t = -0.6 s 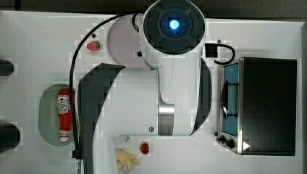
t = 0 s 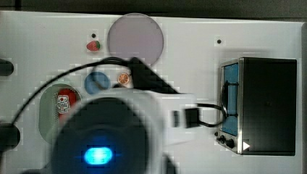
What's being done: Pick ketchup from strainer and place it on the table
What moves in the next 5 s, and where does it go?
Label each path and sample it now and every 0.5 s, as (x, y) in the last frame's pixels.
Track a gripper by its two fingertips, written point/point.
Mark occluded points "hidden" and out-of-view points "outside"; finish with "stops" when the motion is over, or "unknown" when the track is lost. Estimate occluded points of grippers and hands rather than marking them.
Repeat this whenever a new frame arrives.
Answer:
red ketchup bottle: (67, 113) (67, 113) (67, 113) (67, 113) (67, 113) (67, 113) (67, 113) (62, 108) (56, 103) (85, 86) (118, 69)
gripper: (159, 123)/(130, 97) (100, 116)/(71, 102) (66, 119)/(38, 113) (57, 116)/(31, 114) (67, 118)/(43, 117) (69, 121)/(47, 120) (73, 119)/(58, 118) (72, 115)/(58, 114) (60, 114)/(44, 112) (62, 101)/(44, 99) (125, 81)/(107, 77)

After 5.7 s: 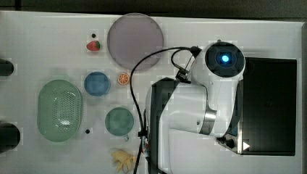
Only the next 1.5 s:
gripper: (202, 93)/(186, 84) (184, 106)/(170, 100) (172, 106)/(155, 100) (179, 103)/(159, 95)

